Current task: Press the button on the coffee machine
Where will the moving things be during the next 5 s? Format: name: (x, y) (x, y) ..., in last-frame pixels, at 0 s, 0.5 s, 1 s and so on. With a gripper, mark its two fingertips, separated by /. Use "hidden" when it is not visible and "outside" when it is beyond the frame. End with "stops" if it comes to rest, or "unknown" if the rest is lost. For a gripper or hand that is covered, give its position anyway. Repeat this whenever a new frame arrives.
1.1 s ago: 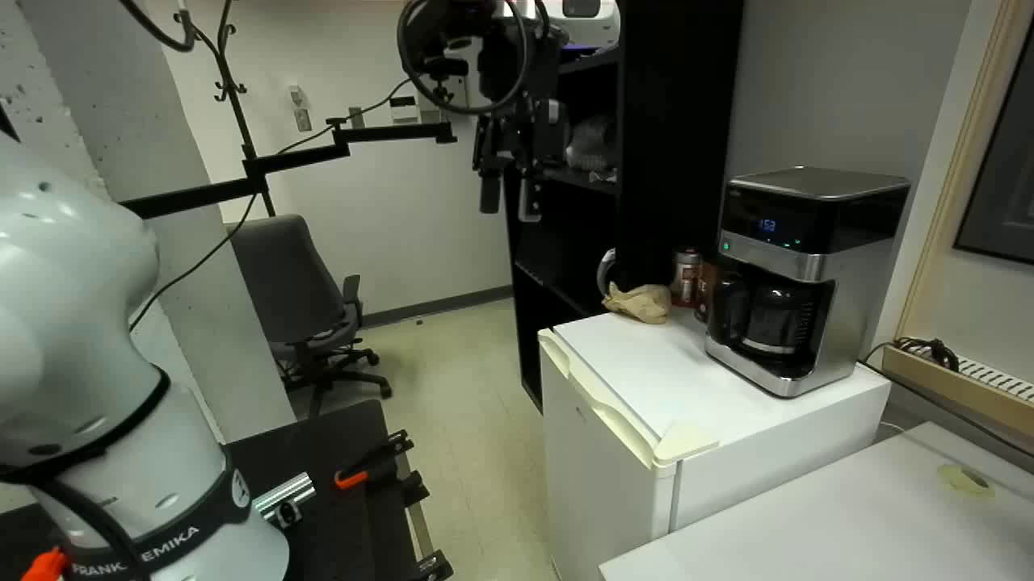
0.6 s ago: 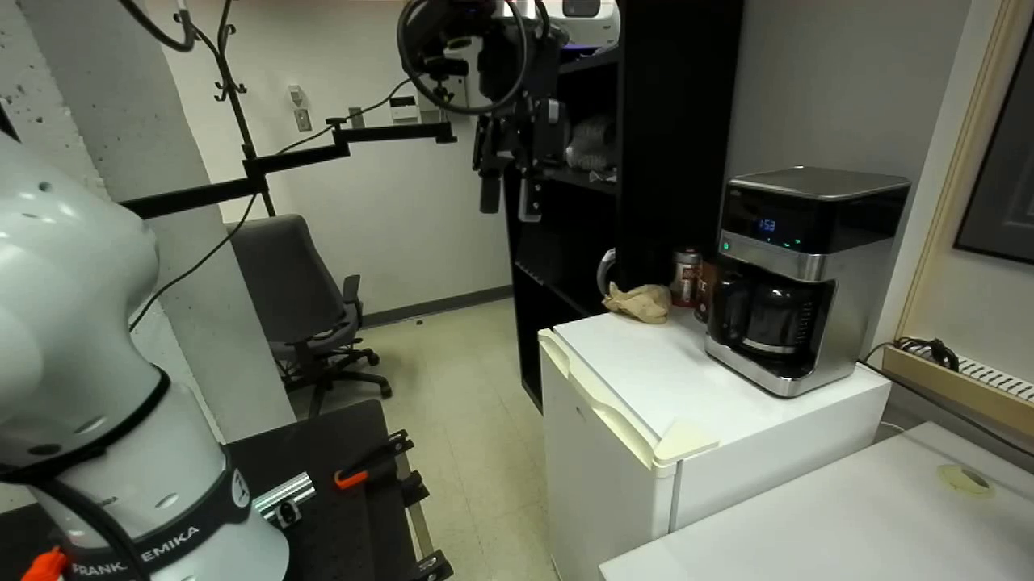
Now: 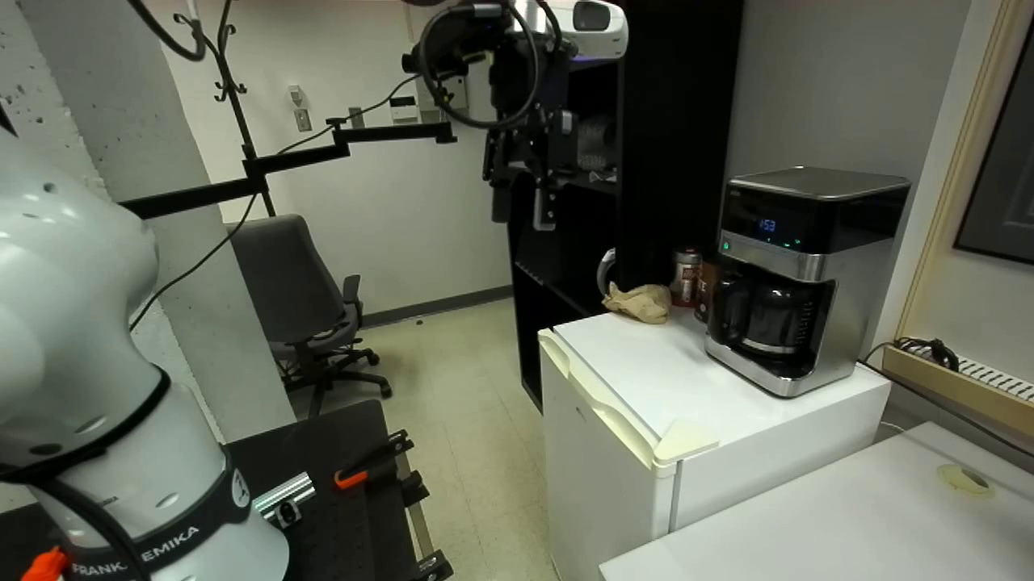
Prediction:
gripper: (546, 230)/(506, 225) (609, 245)/(556, 244) (666, 249)/(601, 257) (686, 260)/(650, 270) (697, 260)/(696, 261) (711, 245)/(711, 246) (707, 252)/(706, 252) (707, 248)/(706, 249) (703, 246)/(703, 247) (709, 245)/(709, 246) (718, 245)/(717, 246)

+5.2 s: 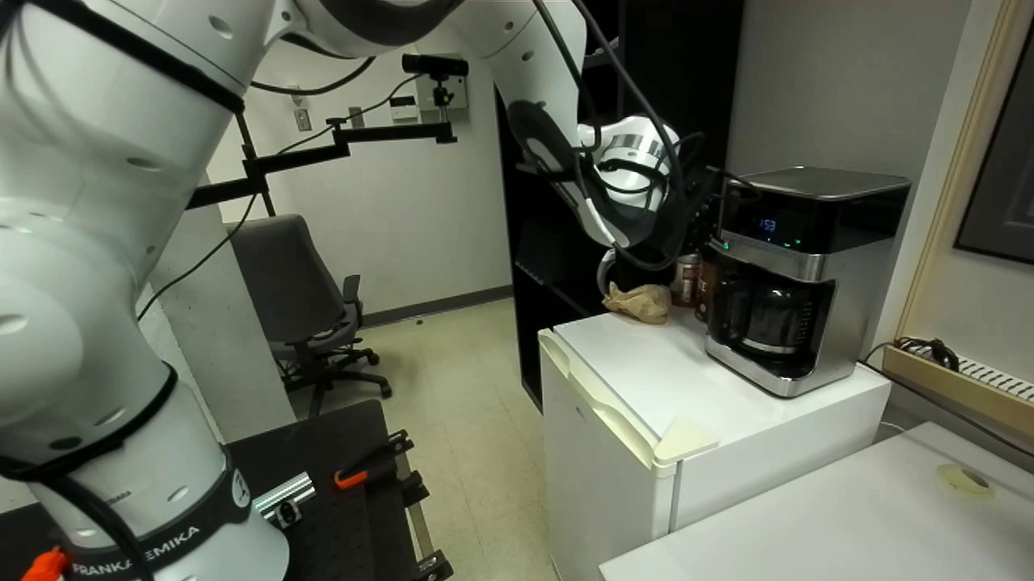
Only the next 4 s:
gripper: (720, 247)/(719, 248) (721, 251)/(721, 251) (722, 250)/(721, 251) (722, 250)/(722, 250) (723, 249)/(722, 250) (725, 244)/(724, 244) (727, 240)/(726, 240) (719, 255)/(719, 256) (696, 265)/(695, 265)

